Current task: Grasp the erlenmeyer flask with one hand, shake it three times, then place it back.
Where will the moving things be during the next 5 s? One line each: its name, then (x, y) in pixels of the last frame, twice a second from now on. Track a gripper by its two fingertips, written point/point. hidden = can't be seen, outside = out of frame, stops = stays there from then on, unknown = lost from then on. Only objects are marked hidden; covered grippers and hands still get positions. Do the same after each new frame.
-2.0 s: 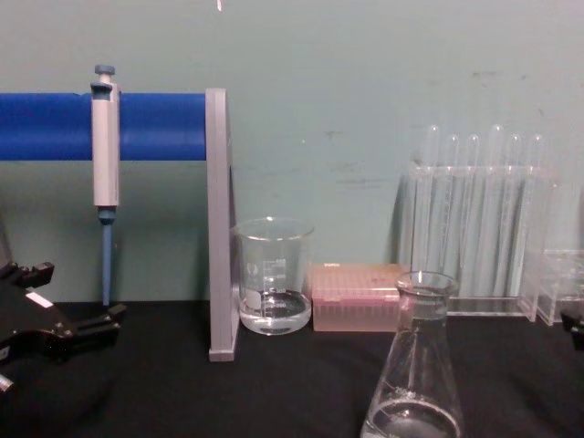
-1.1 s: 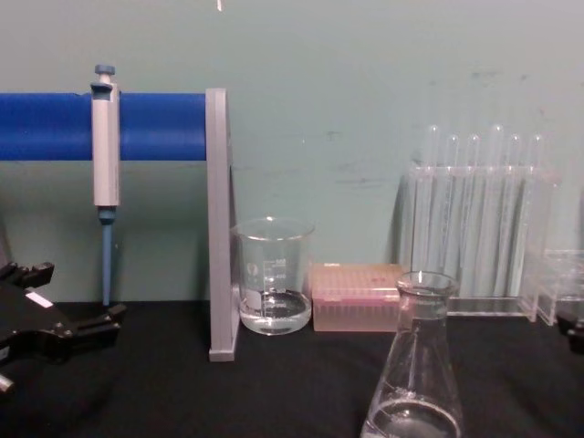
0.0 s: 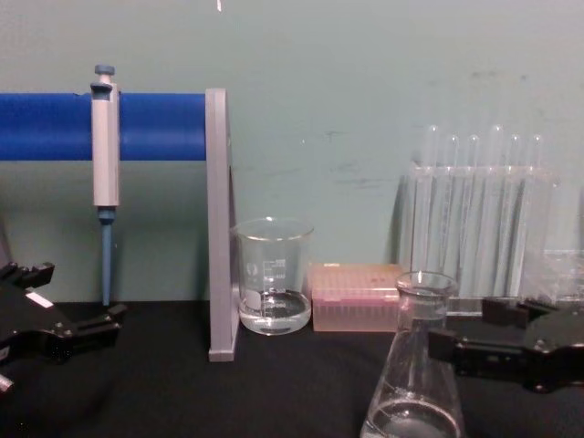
glass erlenmeyer flask: (416, 380) (416, 380) (416, 380) (416, 380) (417, 379) (420, 359) (427, 308) (429, 299) (402, 310) (368, 323) (384, 315)
robot's right gripper: (435, 338)/(487, 305) (386, 328)/(440, 296) (371, 330)/(426, 298) (376, 327)/(423, 299) (388, 320)/(413, 305) (393, 301)/(418, 288) (402, 234)/(429, 224) (406, 228)/(433, 219) (368, 241)/(395, 230) (304, 266)/(331, 253) (355, 242)/(381, 230)

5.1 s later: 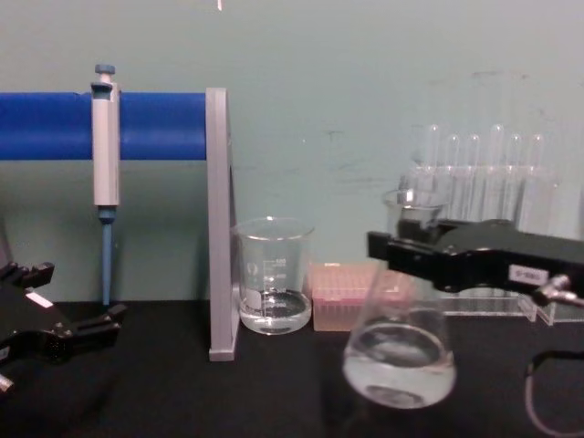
glass erlenmeyer flask: (402, 308) (464, 295) (474, 287) (382, 303) (363, 307) (437, 283) (490, 276) (506, 274) (457, 279) (397, 287) (356, 297)
robot's right gripper: (371, 239)/(397, 227) (459, 227)/(487, 216) (450, 223)/(477, 213) (349, 234)/(375, 222) (324, 238)/(351, 225) (418, 214)/(445, 202) (482, 208)/(511, 197) (487, 208)/(515, 197) (433, 213)/(460, 202) (368, 219)/(394, 207) (328, 224)/(354, 212)

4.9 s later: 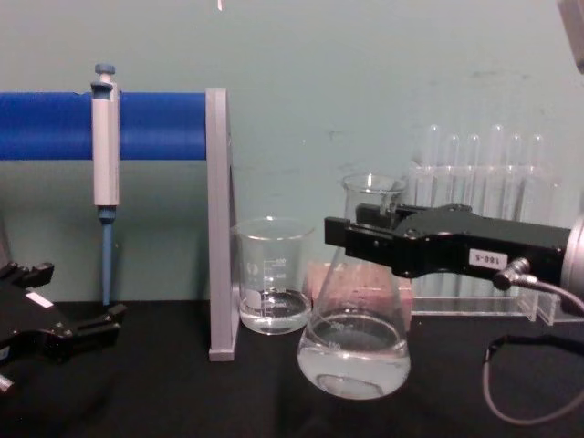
glass erlenmeyer flask: (359, 296) (348, 300) (346, 295) (350, 291) (364, 289) (387, 280) (411, 272) (434, 263) (435, 269) (430, 278) (426, 289)
robot's right gripper: (332, 224)/(358, 212) (320, 227)/(346, 215) (316, 224)/(342, 211) (321, 219)/(347, 206) (336, 217)/(362, 205) (366, 211)/(392, 199) (396, 207)/(422, 195) (412, 198)/(440, 187) (413, 192)/(441, 182) (405, 206)/(432, 196) (400, 222)/(427, 212)

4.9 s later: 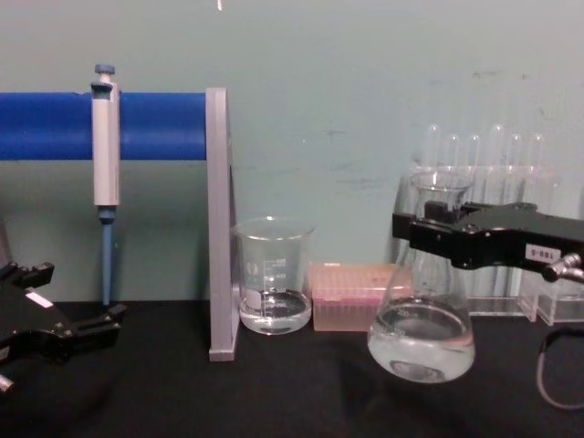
glass erlenmeyer flask: (426, 286) (423, 305) (421, 318) (414, 334) (409, 348) (409, 360) (410, 373) stops
robot's right gripper: (400, 218)/(427, 208) (397, 236)/(424, 226) (394, 250)/(421, 239) (386, 266)/(412, 255) (381, 281)/(407, 269) (379, 293)/(405, 281) (381, 308)/(407, 296) (379, 306)/(405, 294) (380, 306)/(406, 294) (380, 305)/(406, 293) (367, 311)/(417, 288)

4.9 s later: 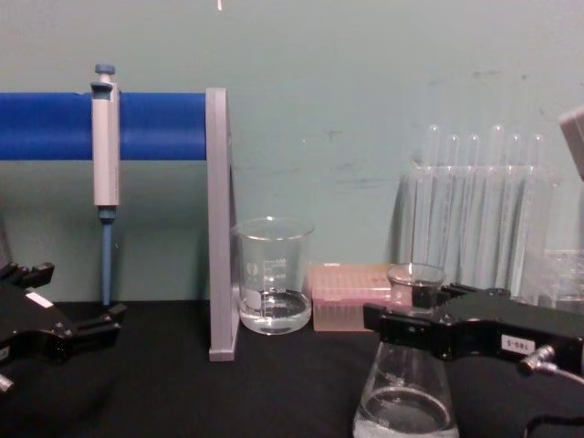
robot's right gripper: (370, 310)/(414, 289) (364, 314)/(422, 287) (382, 310)/(438, 282) (405, 301)/(459, 271) (442, 212)/(507, 194) (471, 234)/(540, 219) (472, 276)/(541, 260) (475, 303)/(543, 286) stops

